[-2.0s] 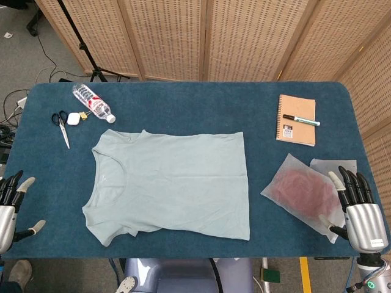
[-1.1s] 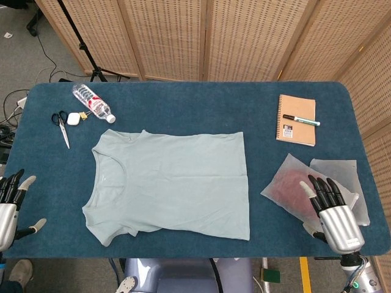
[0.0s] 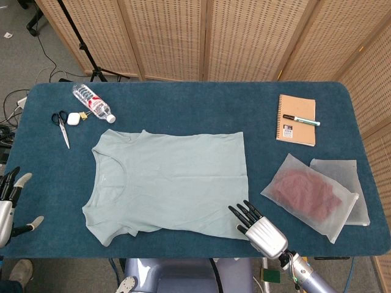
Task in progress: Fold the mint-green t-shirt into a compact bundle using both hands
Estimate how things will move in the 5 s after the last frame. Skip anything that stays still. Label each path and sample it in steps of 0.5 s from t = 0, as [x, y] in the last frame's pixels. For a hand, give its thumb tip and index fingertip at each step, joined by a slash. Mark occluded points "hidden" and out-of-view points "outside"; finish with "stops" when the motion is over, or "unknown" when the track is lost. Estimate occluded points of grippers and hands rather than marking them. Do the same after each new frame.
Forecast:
left robot hand: [43, 217]/[31, 174] [43, 217]/[32, 174] [43, 217]/[32, 174] [44, 217]/[33, 174] [53, 219]/[48, 182] [72, 228]/[80, 202] [92, 240]/[100, 225] [96, 238]/[103, 225] [98, 237]/[105, 229] [100, 238]/[106, 233] [97, 245]/[103, 241]
right robot hand: [251, 242]/[238, 228] [247, 240]/[236, 230] [243, 239]/[235, 233] [242, 237]/[235, 231] [243, 236]/[237, 231] [243, 236]/[237, 231] [244, 235]/[238, 230] [244, 234]/[238, 229] [244, 234]/[238, 229] [243, 236]/[237, 231] [235, 248]/[229, 244]

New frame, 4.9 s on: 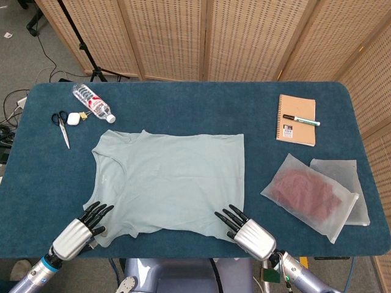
mint-green t-shirt: [166, 186] [164, 200] [165, 209] [165, 210] [165, 202] [164, 192] [165, 188] stops
left robot hand: [98, 240]/[104, 236] [94, 262]/[101, 258] [92, 272]/[100, 268] [92, 259]/[100, 253] [95, 220]/[102, 212] [94, 187]/[100, 178] [92, 174]/[97, 166] [93, 172]/[98, 163] [94, 171]/[98, 162] [95, 169]/[99, 161] [96, 168]/[101, 156]
right robot hand: [236, 243]/[231, 239] [227, 270]/[222, 267] [227, 283]/[221, 280] [232, 264]/[226, 260] [239, 225]/[232, 219] [243, 194]/[236, 187] [246, 183]/[241, 175] [248, 182]/[244, 175] [249, 181]/[240, 158] [263, 186]/[252, 154] [278, 196]/[271, 161]

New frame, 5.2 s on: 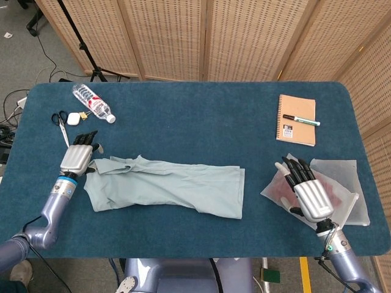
left robot hand: [97, 168]/[101, 153] [99, 174]/[107, 142] [85, 183]/[92, 170] [87, 184]/[94, 178] [87, 190]/[95, 177] [87, 190]/[96, 176] [93, 187]/[100, 177] [95, 186]/[102, 176] [97, 185]/[104, 176] stops

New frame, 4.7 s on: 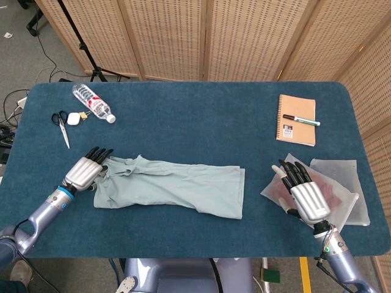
mint-green t-shirt: [168, 186] [169, 186] [168, 185] [153, 184] [126, 181] [93, 178] [101, 176] [120, 179] [124, 180] [127, 181] [129, 181]
left robot hand: [97, 184]/[104, 175] [98, 181]/[104, 174] [97, 179]/[103, 173] [75, 175]/[80, 168] [44, 170]/[48, 162] [15, 164]/[17, 154] [42, 156]/[44, 147] [104, 168]/[111, 162] [133, 183]/[141, 176] [145, 185]/[153, 178] [150, 186]/[161, 174]

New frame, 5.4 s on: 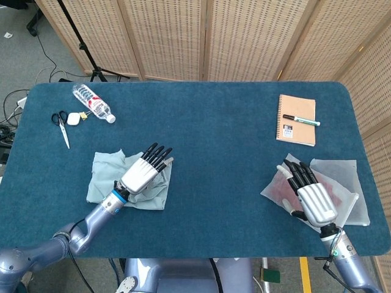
left robot hand: [149, 186]/[172, 159] [140, 182]/[160, 154] [140, 191]/[159, 165] [152, 198]/[175, 173] [156, 201]/[178, 176] [155, 198]/[174, 171] [149, 194]/[163, 162] [137, 190]/[143, 155] [134, 188]/[134, 152] [136, 187]/[132, 151] [136, 184]/[132, 147]

